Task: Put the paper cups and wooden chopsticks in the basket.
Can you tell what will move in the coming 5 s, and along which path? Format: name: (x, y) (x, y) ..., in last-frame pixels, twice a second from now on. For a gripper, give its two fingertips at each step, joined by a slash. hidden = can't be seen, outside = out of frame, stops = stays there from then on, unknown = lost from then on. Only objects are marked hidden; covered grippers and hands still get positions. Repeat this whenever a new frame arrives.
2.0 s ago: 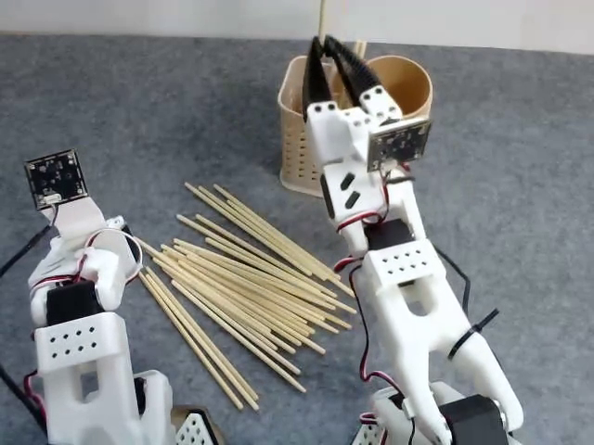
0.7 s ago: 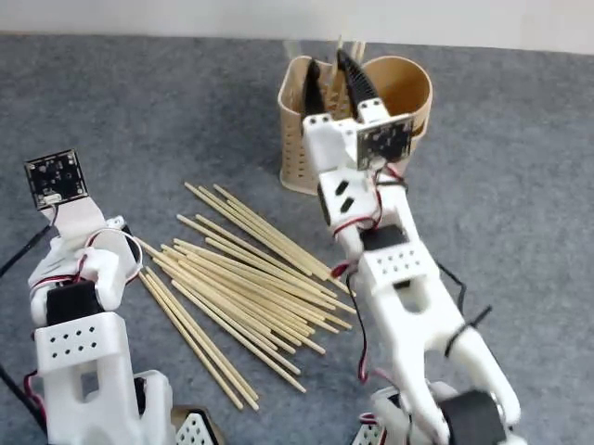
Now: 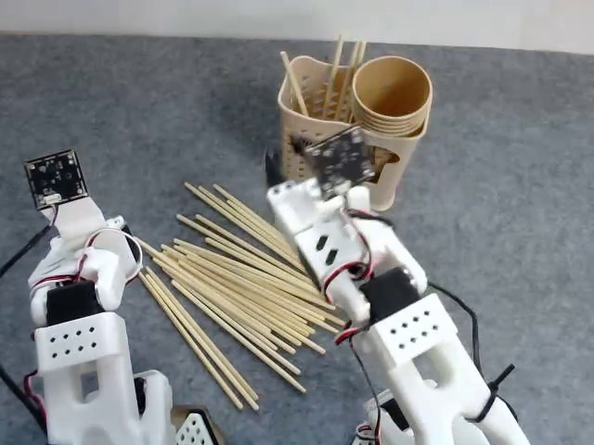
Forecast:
wooden chopstick: (248, 229) (248, 229) (248, 229) (248, 229) (248, 230) (244, 240) (248, 245) (249, 255) (250, 255) (249, 255) (247, 251)
wooden chopstick: (266, 256) (266, 256) (266, 256) (266, 256) (267, 257) (270, 262) (272, 267) (273, 277) (273, 277) (273, 277) (270, 273)
wooden chopstick: (280, 275) (280, 275) (280, 275) (280, 275) (280, 276) (279, 278) (278, 282) (276, 289) stops
right gripper: (268, 151)/(293, 139) (248, 204)/(271, 190) (257, 231)/(279, 217) (268, 257)/(288, 241) (271, 259)/(289, 244) (272, 261)/(289, 247) (273, 264)/(290, 250) (273, 271)/(291, 255) (273, 268)/(291, 253) (269, 278)/(284, 263) (270, 276)/(279, 267)

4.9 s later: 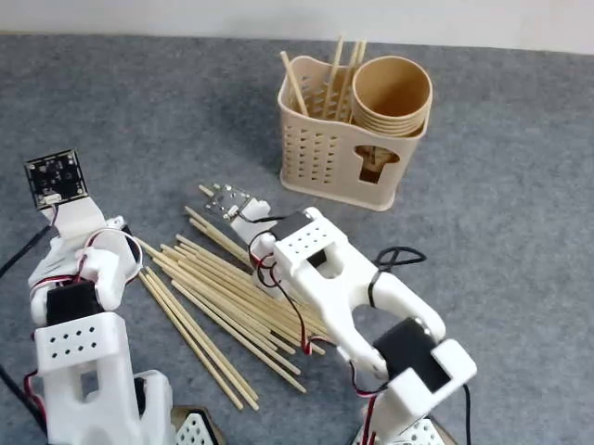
wooden chopstick: (248, 255) (244, 235) (239, 216) (234, 178) (229, 144) (223, 114) (230, 87) (280, 46) (312, 20) hidden hidden
wooden chopstick: (254, 265) (251, 246) (246, 229) (240, 195) (233, 163) (225, 135) (230, 109) (276, 66) (308, 35) hidden hidden
wooden chopstick: (271, 276) (267, 258) (265, 244) (260, 215) (254, 190) (247, 173) (250, 158) (293, 131) (330, 102) (318, 147) (306, 192)
right gripper: (270, 279)/(279, 270) (270, 265)/(279, 257) (269, 254)/(279, 246) (262, 230)/(274, 222) (251, 203)/(265, 195) (235, 172)/(251, 165) (232, 144)/(250, 138) (271, 90)/(291, 86) (304, 21)/(328, 18) (309, 12)/(331, 10) (315, 3)/(333, 3)

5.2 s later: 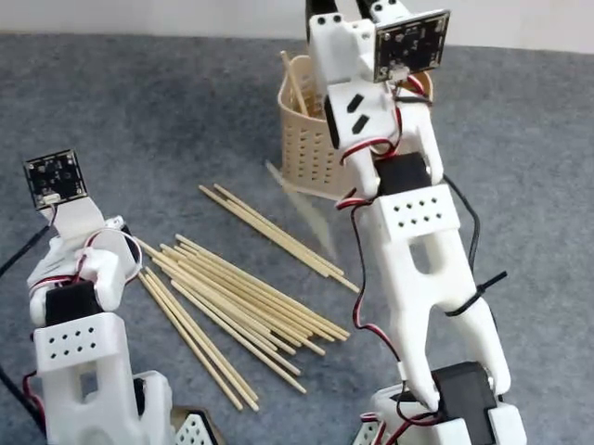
wooden chopstick: hidden (329, 20) (321, 65) (305, 98) stops
wooden chopstick: hidden (327, 31) (324, 71) (334, 96) stops
wooden chopstick: (302, 210) (301, 252) (301, 252) (301, 252) (301, 252) (301, 252) (301, 252) (301, 252) (301, 253) (298, 253) (294, 251)
right gripper: (317, 0)/(334, 0) (320, 12)/(334, 12) (315, 61)/(332, 60) (317, 67)/(339, 60) (306, 94)/(330, 85) (279, 198)/(300, 187) (284, 244)/(304, 233) (287, 243)/(304, 233) (292, 243)/(304, 237) (290, 244)/(299, 239) (288, 244)/(295, 241)

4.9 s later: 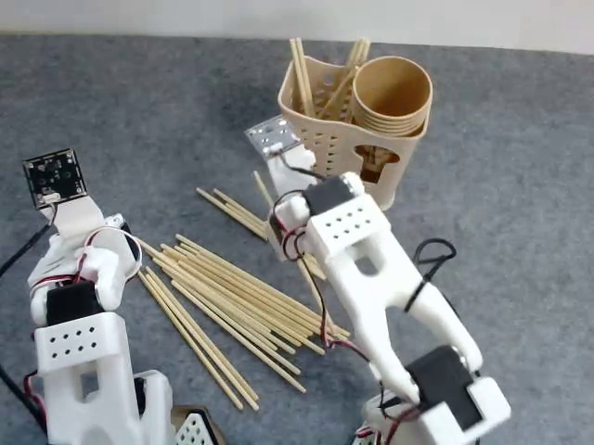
wooden chopstick: (295, 252) (289, 245) (282, 225) (291, 161) (315, 78) (327, 54) (329, 73) (321, 96) stops
right gripper: (289, 245)/(296, 241) (284, 243)/(292, 239) (275, 219)/(285, 215) (285, 161)/(296, 160) (310, 76)/(320, 76) (323, 41)/(336, 40) (323, 47)/(341, 44) (323, 57)/(345, 54) (295, 116)/(319, 108) (259, 222)/(281, 210) (268, 261)/(289, 247)

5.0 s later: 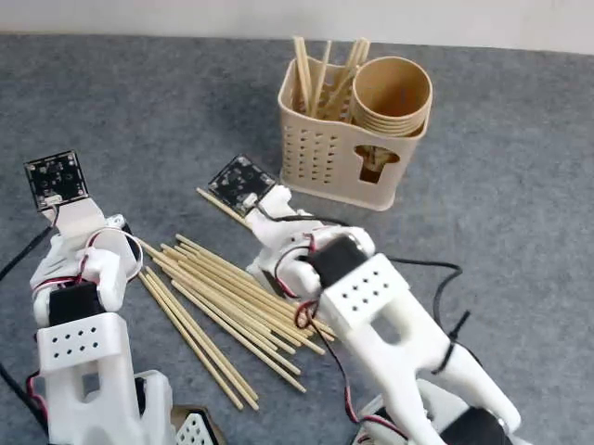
wooden chopstick: (261, 235) (261, 235) (260, 236) (256, 241) (254, 243) (253, 243) (251, 238) (246, 215) (241, 178) (241, 146) (240, 111)
wooden chopstick: (291, 250) (291, 250) (290, 252) (290, 259) (285, 263) (284, 263) (282, 260) (278, 243) (274, 217) (270, 194) (265, 166)
right gripper: (268, 261)/(289, 247) (268, 266)/(286, 250) (274, 254)/(292, 239) (275, 256)/(292, 241) (271, 250)/(288, 235) (265, 251)/(282, 237) (264, 253)/(273, 245) (264, 239)/(274, 232) (265, 222)/(278, 214) (259, 198)/(274, 192) (251, 164)/(268, 161)

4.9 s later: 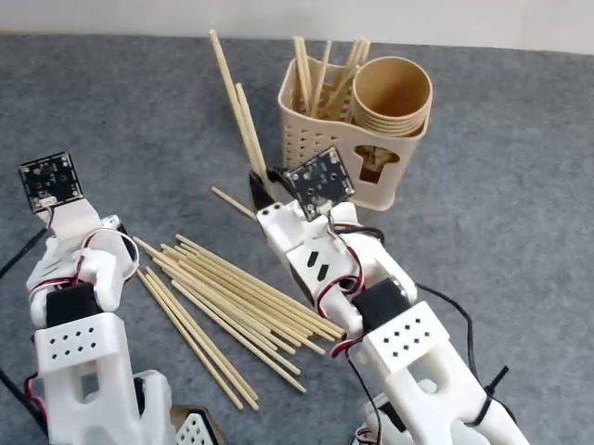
wooden chopstick: (239, 118) (243, 83) (299, 26) (312, 36) (308, 74) (304, 97) stops
wooden chopstick: (265, 173) (262, 136) (305, 70) (314, 65) (306, 87) (300, 101) stops
wooden chopstick: (278, 233) (278, 233) (278, 233) (278, 233) (278, 233) (278, 233) (278, 233) (278, 233) (278, 233) (278, 234) (278, 245)
right gripper: (252, 172)/(268, 170) (246, 129)/(265, 128) (293, 45)/(314, 45) (304, 38)/(321, 38) (302, 52)/(326, 47) (294, 89)/(324, 77) (283, 163)/(311, 152) (280, 227)/(305, 214) (277, 236)/(301, 222) (275, 241)/(293, 230) (274, 247)/(282, 240)

